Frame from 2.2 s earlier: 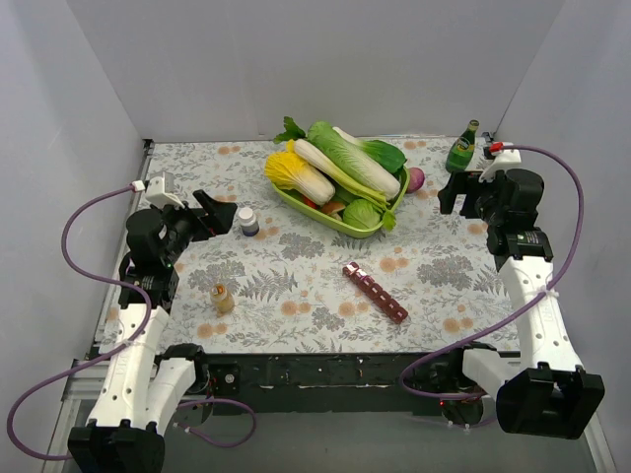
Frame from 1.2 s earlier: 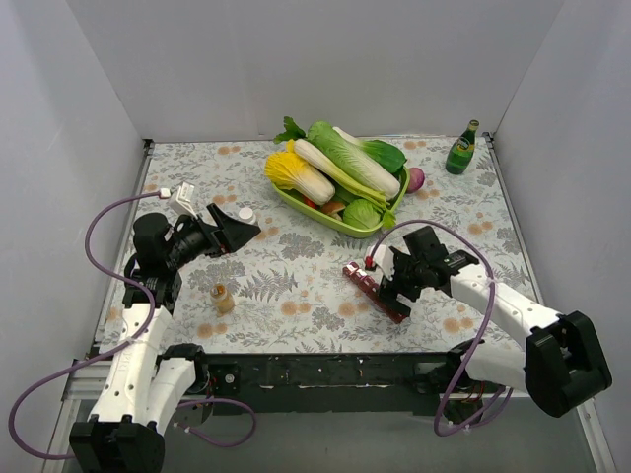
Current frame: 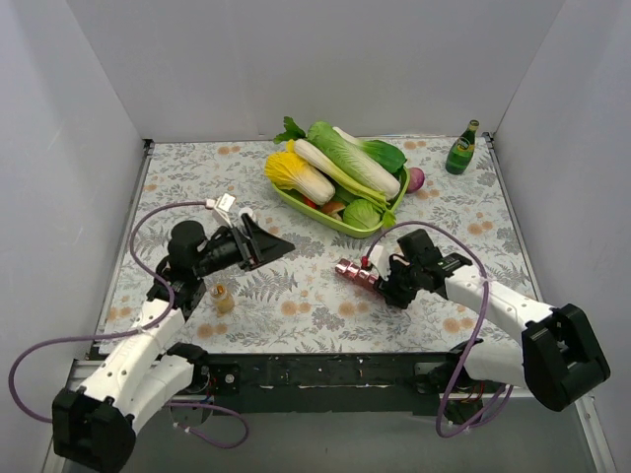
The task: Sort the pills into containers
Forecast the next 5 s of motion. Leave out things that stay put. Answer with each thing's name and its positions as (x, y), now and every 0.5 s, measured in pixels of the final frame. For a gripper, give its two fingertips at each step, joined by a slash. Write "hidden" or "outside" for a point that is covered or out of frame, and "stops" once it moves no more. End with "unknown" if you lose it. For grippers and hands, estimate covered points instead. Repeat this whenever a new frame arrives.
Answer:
dark red pill organizer: (370, 281) (356, 276) (351, 276) (348, 278) (345, 278) (344, 272) (342, 274) stops
robot's left gripper: (282, 253)/(293, 244) (320, 275)/(337, 260) (331, 283)/(350, 268) (346, 273)/(352, 268) (341, 272)/(345, 267) (335, 265)/(340, 260) (334, 266)/(338, 261) (332, 268)/(337, 263) (332, 268)/(337, 264) (332, 267)/(336, 263) (335, 271)/(339, 268)
robot's right gripper: (387, 302)/(391, 288) (374, 297)/(378, 282) (364, 295)/(367, 281) (364, 295)/(367, 281) (363, 294)/(369, 268) (365, 296)/(370, 273) (364, 295)/(369, 279) (363, 295)/(368, 277) (361, 296)/(367, 276) (361, 294)/(364, 282) (364, 302)/(365, 290)

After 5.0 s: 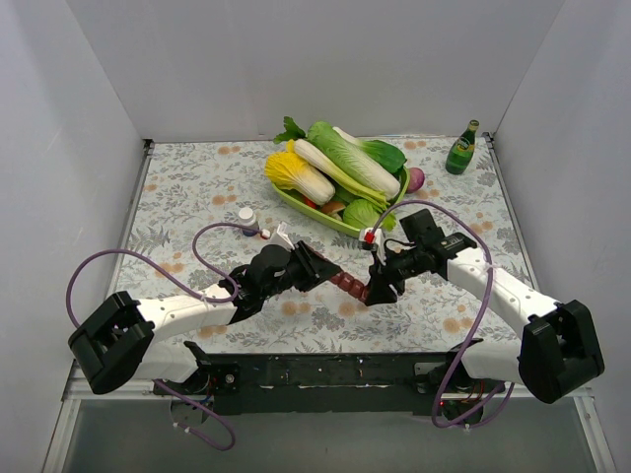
robot's left gripper: (335, 272)/(340, 268) (335, 273)/(339, 270) (336, 274)/(340, 270) (334, 274)/(339, 271) (334, 272)/(338, 270) (313, 271)/(334, 261) (271, 243)/(302, 239) (255, 247)/(289, 245) (232, 244)/(265, 234) (235, 233)/(263, 227) (241, 219)/(257, 216)
robot's right gripper: (364, 302)/(365, 290) (367, 294)/(371, 276) (374, 277)/(379, 266) (369, 289)/(373, 276) (369, 288)/(369, 288) (375, 282)/(375, 282) (376, 290)/(377, 290) (379, 288)/(387, 279) (379, 269)/(384, 249) (376, 281)/(379, 260) (375, 283)/(379, 261)

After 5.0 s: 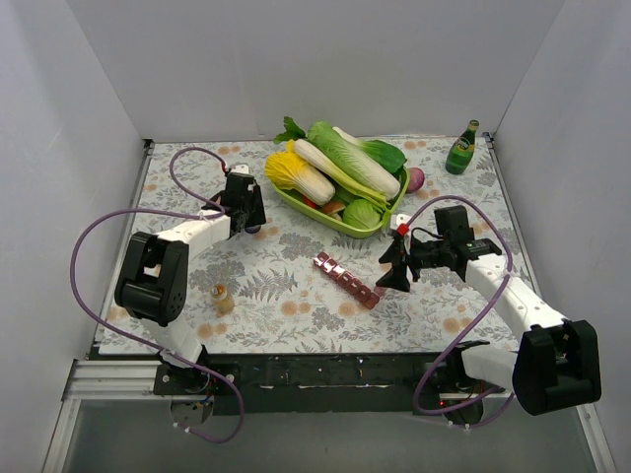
white pill bottle with dark label: (250, 222) (270, 235) (319, 268) (335, 264) (341, 262) (342, 268) (345, 271) (349, 275) stops
robot's left gripper: (241, 219)/(257, 216) (256, 228)/(273, 228) (313, 261)/(325, 265) (329, 263)/(341, 265) (334, 258)/(346, 258) (334, 260)/(350, 257) (328, 252)/(346, 252) (334, 262)/(346, 263) (332, 267)/(345, 269) (336, 268)/(346, 268) (335, 279)/(342, 272)
robot's right gripper: (375, 283)/(379, 261) (376, 295)/(375, 272) (348, 287)/(348, 264) (337, 279)/(342, 257) (335, 277)/(338, 259) (337, 279)/(339, 263) (344, 288)/(342, 270) (346, 290)/(343, 272) (346, 289)/(344, 272) (346, 288)/(345, 271) (349, 290)/(351, 271)

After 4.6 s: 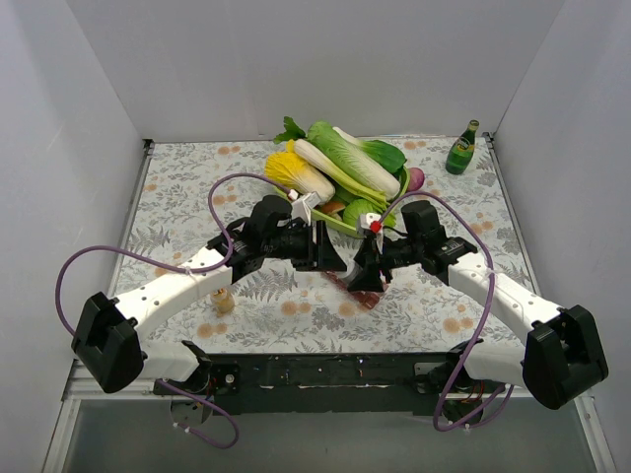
white pill bottle with dark label: (350, 273) (349, 275) (350, 284) (350, 289) (352, 289) (353, 286) stops
white bottle cap: (341, 269) (340, 271) (341, 281) (340, 285) (342, 285) (344, 283) hidden (342, 281) stops
robot's left gripper: (336, 267)/(346, 266) (332, 279)/(346, 263) (312, 277)/(333, 280) (328, 273)/(338, 301) (341, 282)/(347, 300) (340, 282)/(349, 288) (336, 287)/(355, 273) (319, 288)/(334, 308) (336, 266)/(344, 302) (346, 279)/(349, 289) (341, 283)/(353, 275)
robot's right gripper: (346, 287)/(346, 270) (349, 289)/(351, 271) (350, 298)/(348, 279) (351, 307)/(347, 288) (351, 306)/(346, 288) (351, 302)/(349, 284) (350, 293)/(350, 274) (351, 296)/(350, 278) (352, 303)/(349, 284) (353, 303)/(350, 284) (354, 299)/(355, 280)

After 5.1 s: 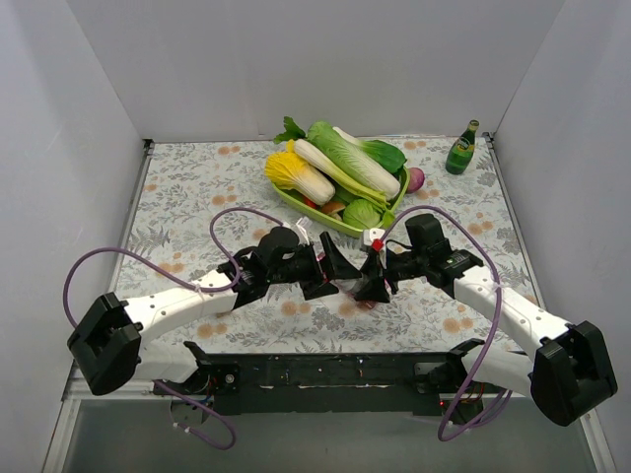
robot's left gripper: (338, 289)/(360, 273) (324, 285)/(340, 304) (342, 272)/(348, 302) (345, 284)/(351, 292) (347, 287)/(361, 276) (338, 286)/(358, 285) (328, 273)/(342, 300) (340, 269)/(351, 298) (348, 278)/(354, 288) (338, 282)/(346, 281) (340, 285)/(348, 278)

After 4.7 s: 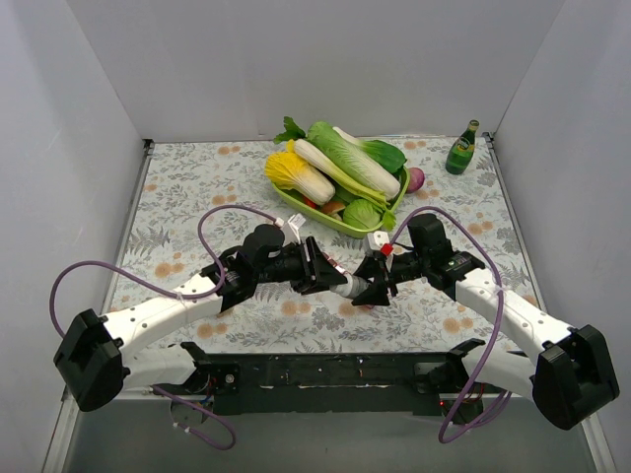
white bottle cap: (339, 284) (339, 283) (337, 282) (335, 279) (334, 276) hidden hidden hidden (287, 276) stops
robot's left gripper: (338, 284)/(346, 279) (340, 284)/(348, 276) (336, 283)/(343, 275) (337, 283)/(348, 269) (337, 284)/(346, 271) (301, 281)/(317, 271) (310, 282)/(325, 279) (337, 280)/(355, 279) (347, 281)/(354, 280) stops

